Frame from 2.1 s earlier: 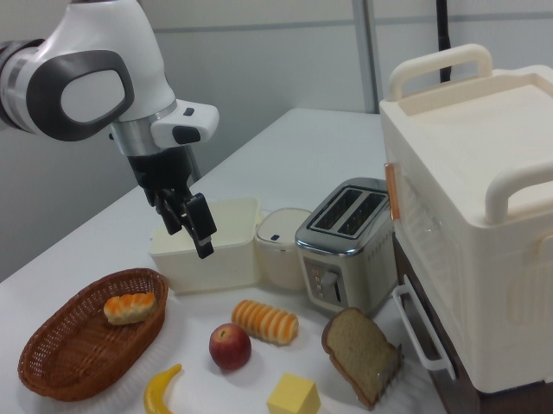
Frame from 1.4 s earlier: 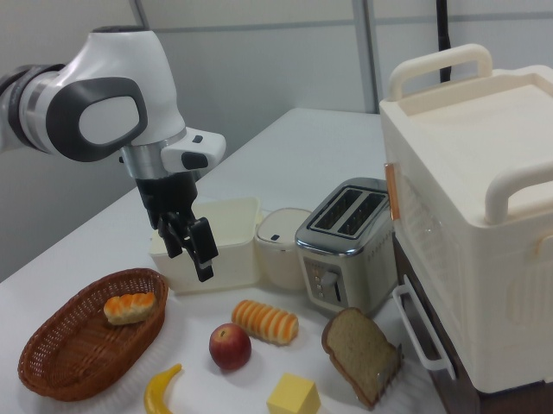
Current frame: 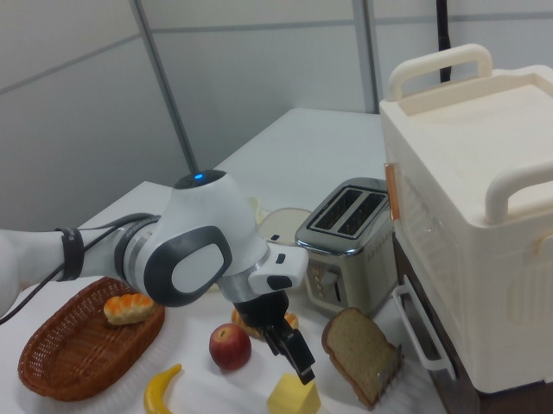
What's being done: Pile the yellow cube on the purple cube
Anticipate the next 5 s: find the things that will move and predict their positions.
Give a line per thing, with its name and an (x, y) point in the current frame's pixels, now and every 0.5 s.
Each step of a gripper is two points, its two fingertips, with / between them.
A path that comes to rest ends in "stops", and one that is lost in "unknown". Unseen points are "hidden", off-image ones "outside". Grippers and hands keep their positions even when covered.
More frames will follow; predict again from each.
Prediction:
yellow cube: (294, 399) (294, 399) (294, 399) (294, 399) (294, 399) (294, 399) (294, 399) (296, 394) (298, 389) (300, 384) (310, 372)
gripper: (309, 380)/(282, 354) (308, 382)/(276, 361) (305, 400)/(265, 386) (309, 395)/(266, 386) (307, 389)/(266, 376) (310, 390)/(269, 377) (315, 401)/(274, 387) (310, 412)/(275, 402) (309, 408)/(284, 399) (316, 395)/(292, 384) (327, 382)/(302, 365)

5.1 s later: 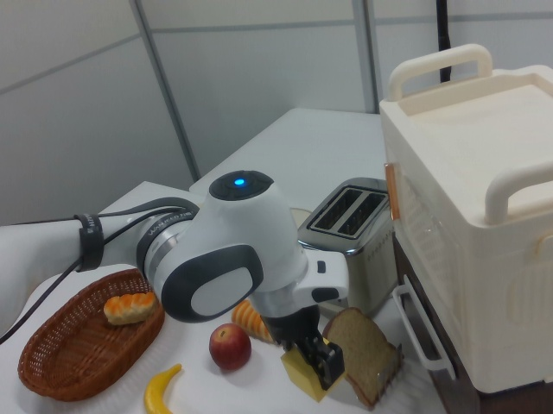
yellow cube: (312, 369) (332, 385) (352, 401) (367, 412) hidden hidden hidden hidden hidden hidden hidden
gripper: (330, 386)/(305, 367) (351, 412)/(326, 387) outside outside outside outside outside outside outside outside/(361, 409) (303, 305)/(267, 272)

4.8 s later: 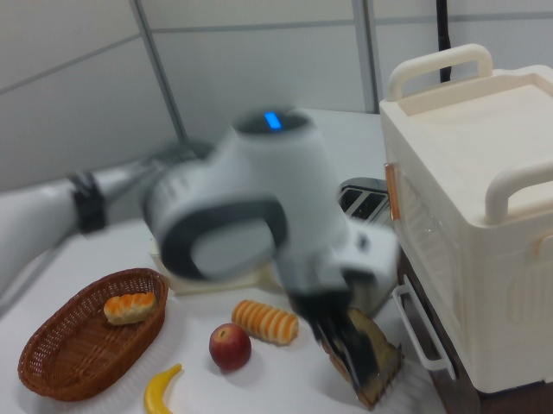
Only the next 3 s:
gripper: (361, 384)/(325, 339) (239, 251)/(209, 227) (209, 244)/(184, 225) (224, 251)/(201, 230) (232, 254)/(208, 233) (233, 255)/(208, 234) (236, 254)/(206, 236)

